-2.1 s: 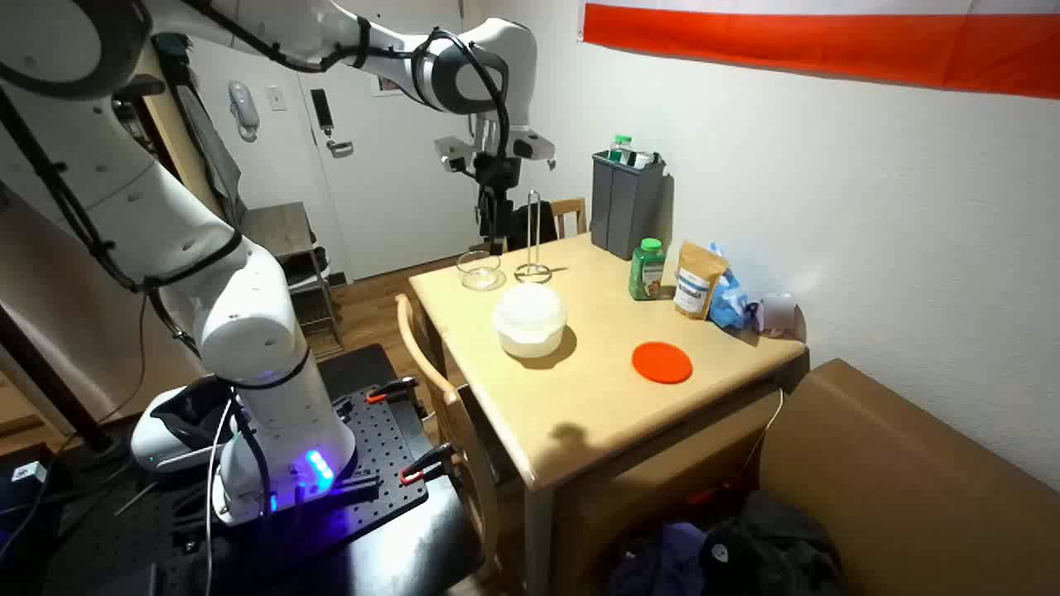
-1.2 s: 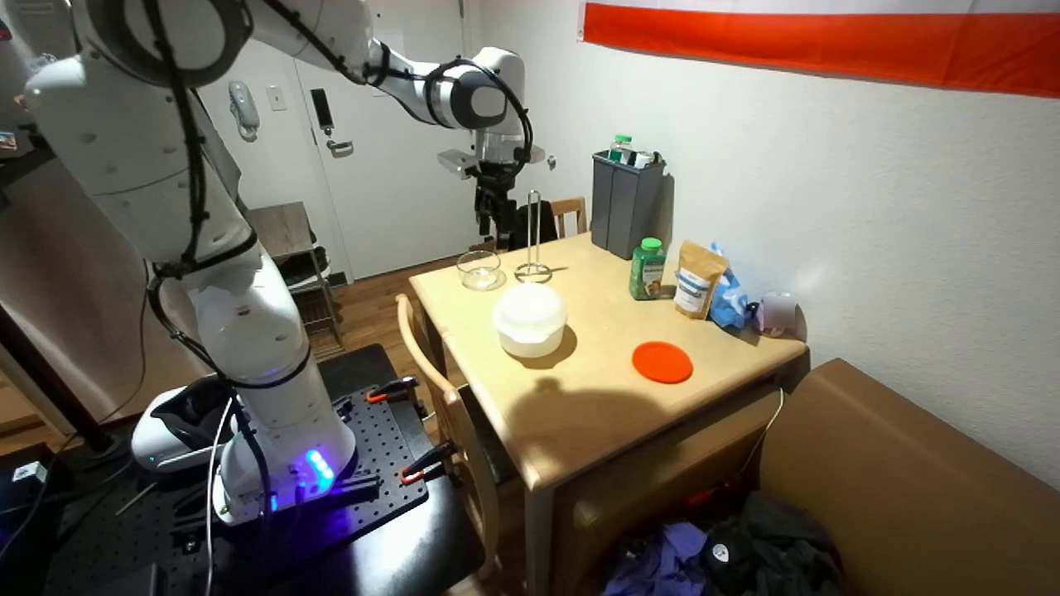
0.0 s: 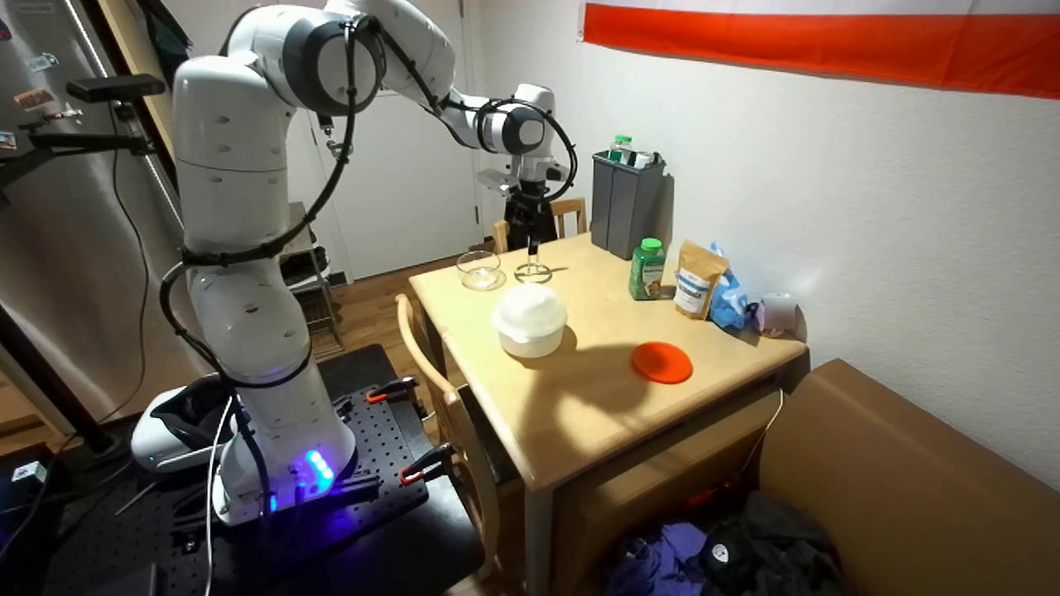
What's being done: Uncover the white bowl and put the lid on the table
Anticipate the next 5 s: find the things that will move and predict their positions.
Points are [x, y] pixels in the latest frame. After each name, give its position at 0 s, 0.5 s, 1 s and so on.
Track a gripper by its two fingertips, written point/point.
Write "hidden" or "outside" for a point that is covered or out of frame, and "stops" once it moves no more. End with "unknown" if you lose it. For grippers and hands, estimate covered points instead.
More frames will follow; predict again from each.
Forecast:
gripper: [532, 254]/[514, 242] [539, 278]/[520, 265] [544, 286]/[525, 274] [544, 291]/[525, 278] [535, 301]/[517, 288] [536, 298]/[518, 284] [532, 295]/[517, 283] [520, 281]/[506, 271] [526, 290]/[515, 281] [532, 301]/[520, 291] [531, 303]/[521, 294]

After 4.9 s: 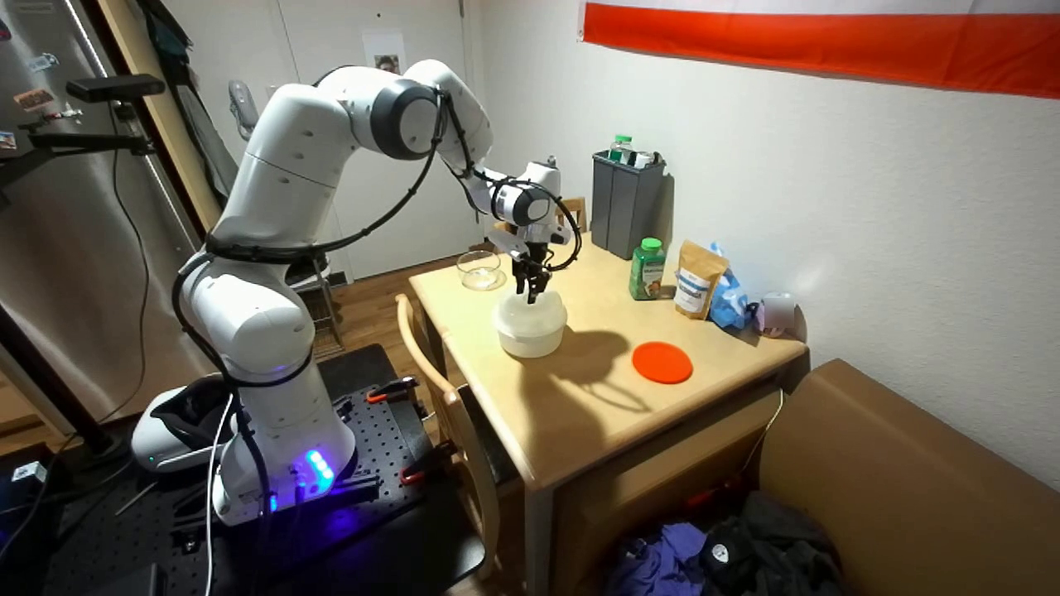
translucent white dome lid: [530, 311] [530, 311] [530, 311] [530, 311] [530, 311] [530, 311] [531, 307] [533, 300] [532, 287] [535, 294] [532, 323]
gripper: [531, 303]/[520, 294] [533, 300]/[523, 292] [535, 300]/[524, 291] [537, 302]/[525, 292] [536, 302]/[527, 295] [536, 302]/[528, 295] [538, 299]/[529, 292] [538, 290]/[530, 284] [535, 274]/[526, 268] [539, 283]/[530, 276] [536, 309]/[530, 300]

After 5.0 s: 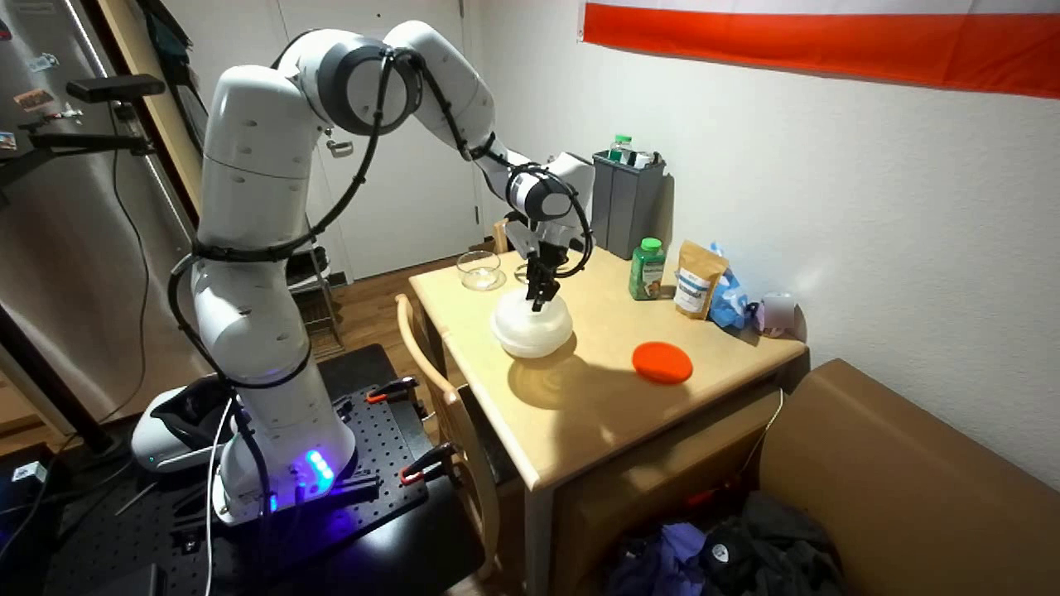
translucent white dome lid: [532, 323] [530, 348] [533, 355] [536, 361] [540, 366] [538, 383] [543, 392] stops
gripper: [536, 309]/[530, 300] [533, 338]/[530, 326] [533, 345]/[533, 332] [536, 348]/[537, 336] [538, 356]/[542, 344] [536, 372]/[541, 360] [540, 382]/[546, 371] stops

